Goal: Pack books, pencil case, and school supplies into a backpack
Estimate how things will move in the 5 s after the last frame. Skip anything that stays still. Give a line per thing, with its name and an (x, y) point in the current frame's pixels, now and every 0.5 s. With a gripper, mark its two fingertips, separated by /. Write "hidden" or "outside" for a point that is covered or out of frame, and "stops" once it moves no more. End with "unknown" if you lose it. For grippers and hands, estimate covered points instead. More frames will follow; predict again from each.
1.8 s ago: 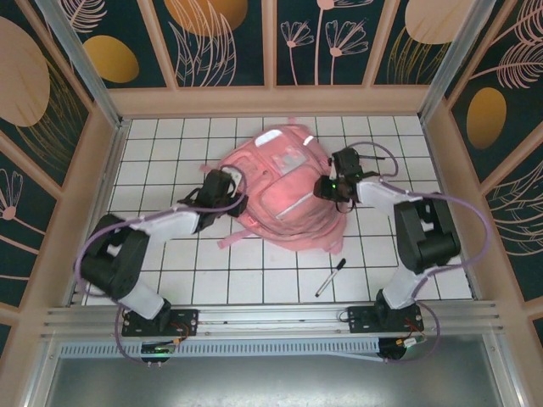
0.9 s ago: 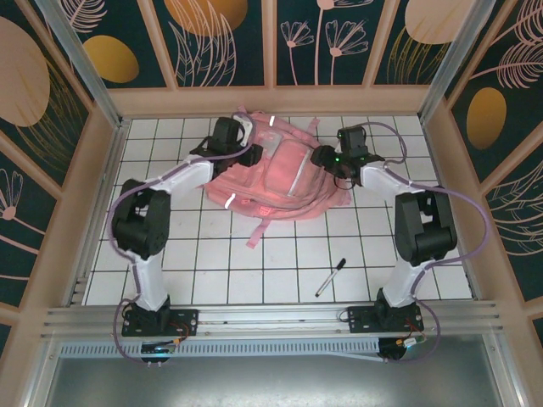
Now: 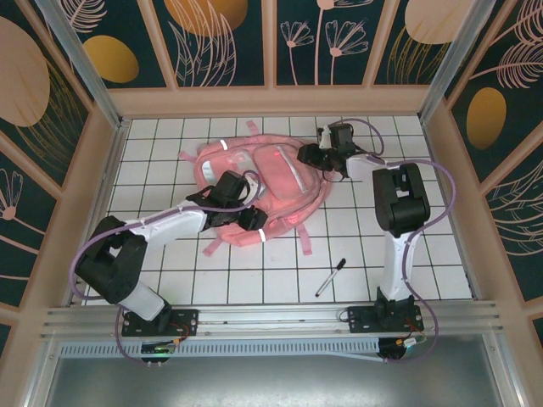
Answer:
robot's left gripper: (254, 209)/(265, 215) (258, 202)/(265, 222) (254, 210)/(257, 216) (257, 207)/(257, 207) (259, 206)/(259, 206) (247, 207)/(247, 207) (239, 193)/(243, 212) (270, 194)/(272, 214) (273, 206)/(273, 206) (274, 198)/(274, 198) (272, 196)/(272, 196)
robot's right gripper: (297, 154)/(304, 156) (313, 175)/(323, 178) (286, 209)/(295, 212) (267, 214)/(277, 215) (272, 210)/(273, 210) (302, 207)/(303, 207) (306, 213)/(312, 214) (300, 206)/(309, 207) (300, 207)/(309, 208) (292, 202)/(304, 202) (297, 200)/(307, 201)

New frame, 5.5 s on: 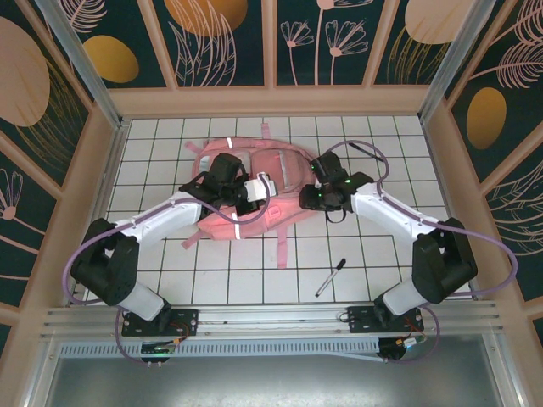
pink backpack: (255, 187) (255, 192) (253, 194) (254, 195) (256, 197) (257, 198) (257, 198) (257, 197) (257, 196) (256, 194) (260, 191)
robot's left gripper: (269, 194)/(269, 194) (269, 202)/(269, 202) (266, 204)/(266, 204) (258, 206)/(258, 206) (261, 207)/(261, 207) (262, 208)/(262, 208) (263, 208)/(263, 208) (261, 206)/(261, 206) (261, 206)/(261, 206) (259, 205)/(259, 205) (254, 200)/(254, 200)
robot's right gripper: (302, 200)/(313, 200) (303, 207)/(314, 202) (306, 206)/(306, 206) (310, 205)/(316, 200) (314, 207)/(315, 204) (309, 217)/(310, 210) (307, 218)/(308, 212) (300, 217)/(301, 215) (294, 221)/(295, 220) (306, 210)/(306, 210) (315, 202)/(315, 202)

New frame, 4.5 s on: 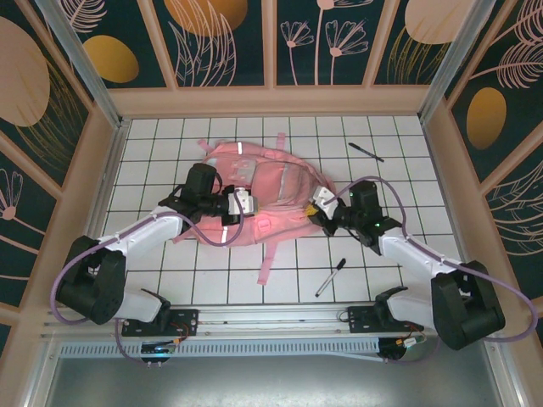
pink backpack: (256, 194) (260, 191) (277, 180) (277, 181) (277, 181) (275, 182) (276, 182) (277, 182) (276, 184) stops
robot's left gripper: (259, 205)/(259, 205) (255, 201)/(255, 201) (238, 170)/(242, 188) (270, 195)/(268, 212) (273, 203)/(273, 203) (264, 200)/(264, 200) (239, 173)/(242, 198) (269, 185)/(271, 201) (273, 197)/(273, 197) (272, 203)/(272, 203) (267, 206)/(267, 206)
robot's right gripper: (305, 210)/(305, 210) (316, 202)/(316, 202) (288, 215)/(288, 215) (285, 213)/(285, 213) (287, 211)/(287, 211) (326, 199)/(326, 199) (300, 200)/(300, 200) (288, 204)/(288, 204) (292, 206)/(292, 206) (325, 191)/(325, 191) (324, 185)/(324, 184)

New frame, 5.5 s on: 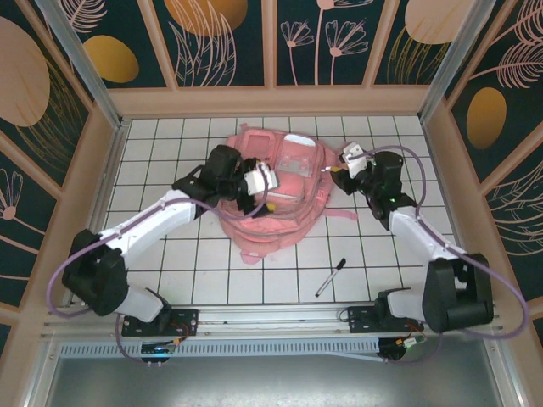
pink backpack: (274, 189) (274, 189) (274, 189) (270, 185) (267, 180) (264, 179) (262, 183) (261, 183) (263, 186) (265, 190) (265, 190)
robot's left gripper: (266, 170)/(275, 201) (278, 175)/(296, 196) (283, 190)/(304, 208) (287, 186)/(306, 208) (284, 197)/(288, 202) (278, 192)/(278, 192) (276, 196)/(276, 196) (280, 196)/(280, 196) (261, 180)/(280, 197) (250, 197)/(276, 202) (264, 192)/(290, 191)
robot's right gripper: (331, 166)/(339, 160) (357, 142)/(388, 147) (344, 185)/(362, 192) (340, 169)/(357, 172) (321, 174)/(337, 173) (303, 195)/(313, 180) (293, 198)/(294, 184) (284, 194)/(284, 194) (288, 204)/(288, 204) (287, 209)/(287, 209) (287, 213)/(287, 213)

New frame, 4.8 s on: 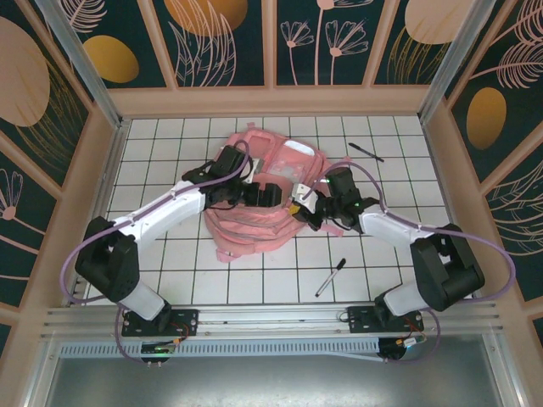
pink backpack: (265, 190) (265, 190) (265, 190) (264, 190) (263, 190) (261, 189) (257, 189) (253, 187) stops
robot's left gripper: (254, 196)/(280, 196) (262, 195)/(286, 192) (257, 212)/(276, 206) (262, 227)/(279, 219) (256, 227)/(271, 218) (244, 221)/(258, 212) (240, 217)/(254, 208) (229, 216)/(233, 214) (226, 221)/(226, 221) (230, 219)/(241, 213) (227, 217)/(238, 210)
robot's right gripper: (288, 211)/(288, 211) (278, 226)/(279, 217) (295, 208)/(295, 192) (283, 213)/(280, 197) (278, 213)/(275, 198) (265, 205)/(265, 205) (254, 203)/(254, 203) (238, 207)/(238, 207) (244, 218)/(242, 201) (245, 208)/(245, 208) (241, 204)/(241, 204)

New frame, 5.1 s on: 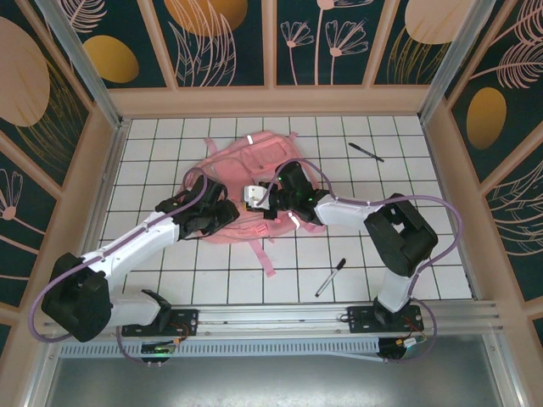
pink backpack: (253, 188) (256, 190) (263, 193) (266, 194) (267, 194) (268, 195) (268, 197) (268, 197) (272, 196) stops
robot's left gripper: (224, 219)/(234, 211) (222, 213)/(233, 209) (219, 205)/(238, 208) (226, 204)/(237, 218) (229, 206)/(236, 216) (229, 206)/(232, 212) (229, 205)/(235, 213) (234, 213)/(234, 213) (225, 210)/(225, 210) (226, 209)/(232, 221) (229, 210)/(235, 223)
robot's right gripper: (241, 203)/(241, 203) (242, 202)/(242, 202) (245, 204)/(245, 204) (251, 206)/(251, 206) (253, 205)/(253, 205) (253, 205)/(253, 205) (255, 206)/(255, 206) (256, 206)/(256, 206) (266, 205)/(266, 205) (261, 212)/(261, 193) (260, 212)/(260, 207)

